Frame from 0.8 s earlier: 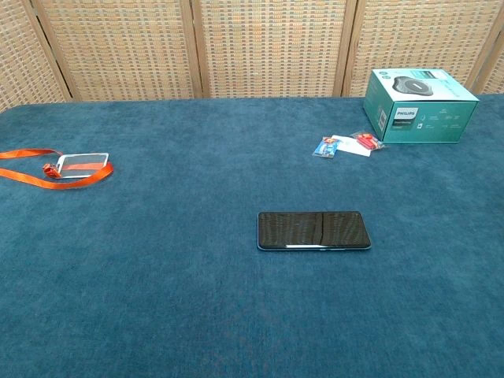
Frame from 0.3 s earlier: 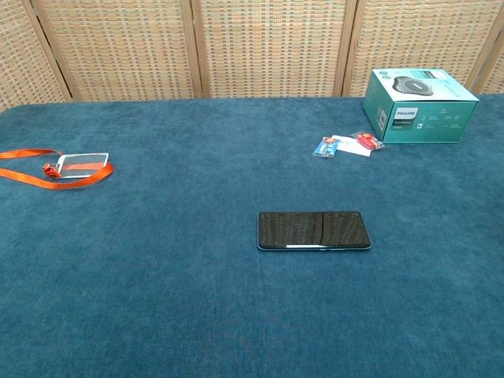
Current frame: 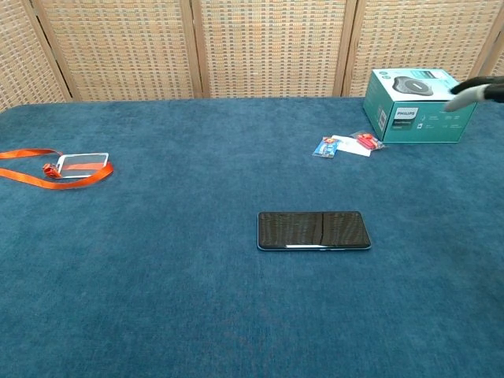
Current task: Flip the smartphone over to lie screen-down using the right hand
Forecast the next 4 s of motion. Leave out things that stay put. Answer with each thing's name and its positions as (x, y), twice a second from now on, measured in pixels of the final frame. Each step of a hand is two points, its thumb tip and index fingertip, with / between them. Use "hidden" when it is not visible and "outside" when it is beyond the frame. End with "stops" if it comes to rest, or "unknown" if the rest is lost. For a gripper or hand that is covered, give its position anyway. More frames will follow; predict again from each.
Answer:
light blue smartphone: (313, 231) (313, 231) (313, 231) (313, 230) (309, 209) (305, 183) (305, 177) (303, 181) (303, 181)
right robot hand: (502, 181)/(446, 109) (377, 219)/(321, 157) (320, 247)/(268, 195) (315, 256)/(268, 211) (314, 218)/(280, 193) (316, 171)/(296, 165) (313, 149)/(299, 141) (363, 130)/(346, 94) (488, 120)/(458, 35)

